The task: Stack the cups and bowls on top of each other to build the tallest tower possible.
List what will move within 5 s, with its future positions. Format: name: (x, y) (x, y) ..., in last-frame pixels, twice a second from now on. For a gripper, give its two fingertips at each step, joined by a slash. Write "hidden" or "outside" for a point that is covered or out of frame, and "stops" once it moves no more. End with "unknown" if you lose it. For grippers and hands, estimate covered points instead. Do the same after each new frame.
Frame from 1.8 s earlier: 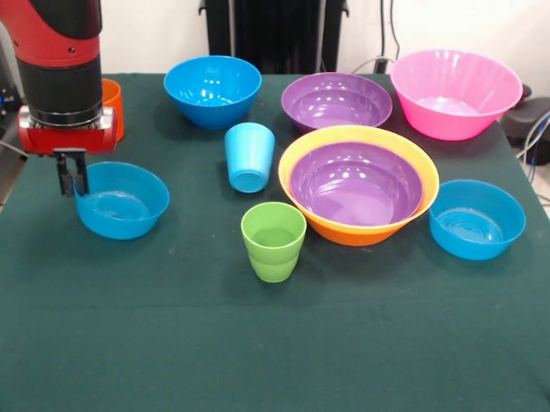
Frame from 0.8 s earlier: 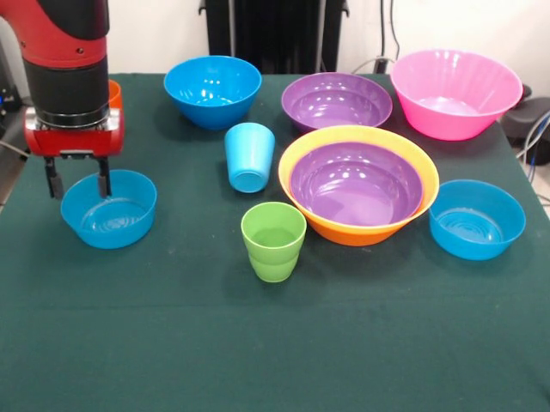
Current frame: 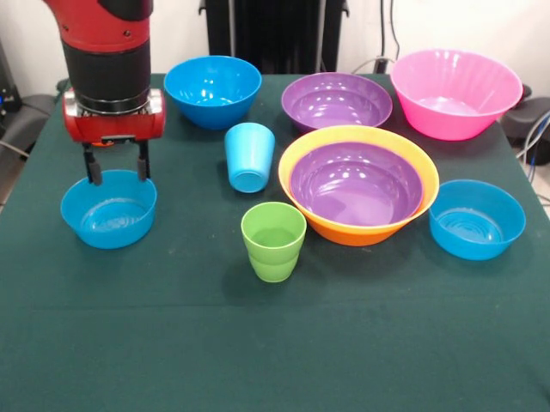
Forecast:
gripper: (140, 178)/(106, 181) (160, 173)/(124, 177) (216, 170)/(184, 181) (263, 163)/(241, 181) (284, 158)/(266, 178) (297, 152)/(279, 171) (312, 144)/(295, 164) (315, 142)/(312, 163) (311, 140)/(320, 159) (287, 132)/(291, 146) (227, 116)/(223, 113)

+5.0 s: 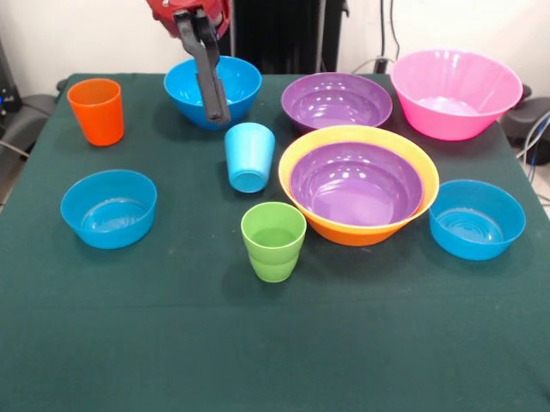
gripper: (227, 116)/(223, 113) (246, 142)/(244, 141) (268, 149)/(264, 149) (205, 120)/(195, 117) (162, 121)/(149, 117) (158, 120)/(146, 113) (165, 98)/(156, 93) (185, 92)/(177, 85) (200, 93)/(193, 85) (247, 89)/(244, 81) (262, 87)/(261, 77)

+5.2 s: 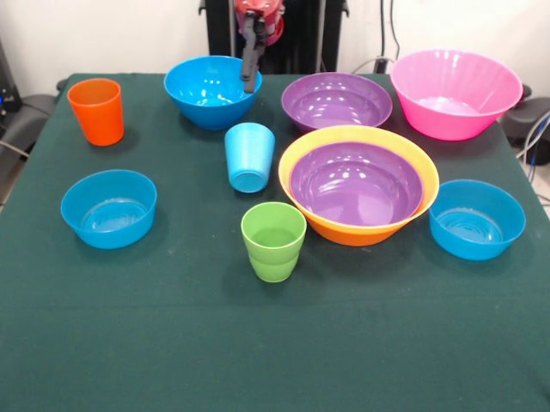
gripper: (252, 88)/(250, 78) (228, 93)/(223, 85) (234, 102)/(230, 96) (237, 109)/(233, 104) (236, 113)/(232, 111) (229, 116)/(223, 114) (232, 118)/(225, 116) (235, 118)/(226, 116) (240, 121)/(231, 119) (243, 124)/(233, 122) (247, 127)/(238, 125)

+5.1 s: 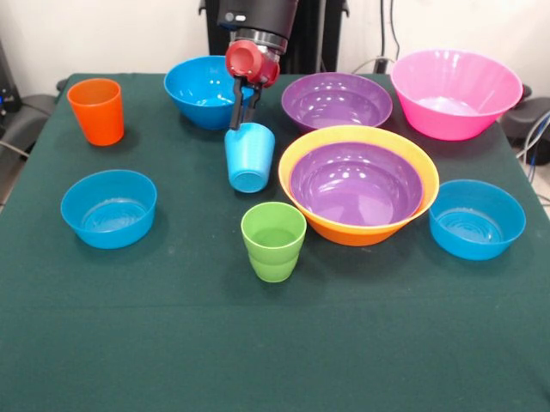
light blue plastic cup: (249, 156) (249, 156) (249, 156) (249, 156) (250, 153) (252, 149) (251, 148) (244, 139) (226, 122) (203, 105) (200, 99)
gripper: (247, 127)/(239, 126) (252, 130)/(244, 129) (253, 133)/(244, 131) (252, 136)/(243, 133) (250, 139)/(243, 137) (241, 137)/(241, 137) (241, 137)/(241, 137) (234, 130)/(234, 130) (215, 109)/(215, 109) (188, 94)/(188, 94) (179, 91)/(179, 91)

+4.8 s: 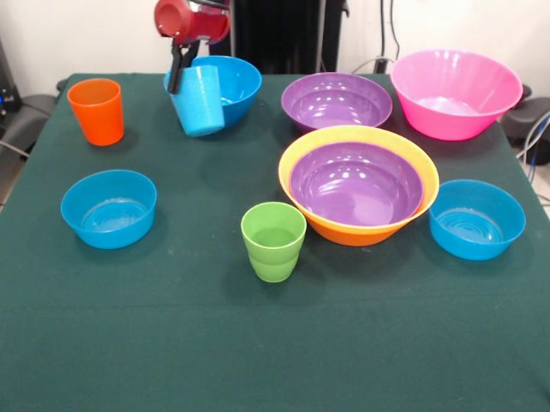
light blue plastic cup: (197, 100) (204, 98) (211, 90) (217, 83) (223, 88) (220, 97) (194, 105) (159, 112) (144, 115) (178, 136) (207, 152)
gripper: (181, 90)/(181, 90) (181, 95)/(181, 95) (193, 84)/(193, 84) (190, 78)/(190, 78) (200, 88)/(200, 88) (199, 99)/(199, 99) (173, 105)/(173, 105) (134, 107)/(134, 107) (113, 107)/(113, 107) (151, 132)/(151, 132) (183, 151)/(183, 151)

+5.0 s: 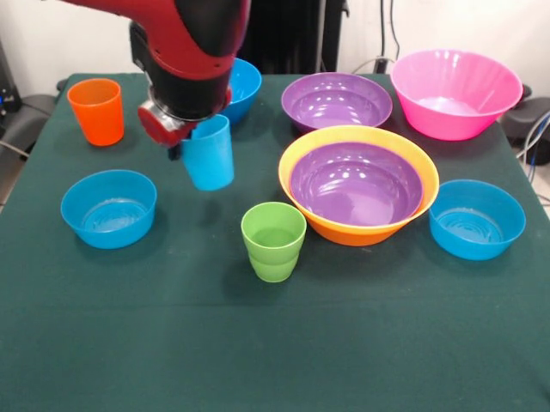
light blue plastic cup: (207, 152) (223, 162) (215, 165) (211, 173) (217, 185) (224, 188) (229, 193) (229, 200) (233, 205) (239, 205) (248, 193)
gripper: (183, 151)/(183, 151) (200, 161)/(200, 161) (191, 163)/(191, 163) (186, 172)/(186, 172) (196, 184)/(196, 184) (207, 188)/(207, 188) (206, 186)/(206, 186) (206, 196)/(206, 196) (207, 199)/(207, 199) (215, 200)/(215, 200) (225, 189)/(225, 189)

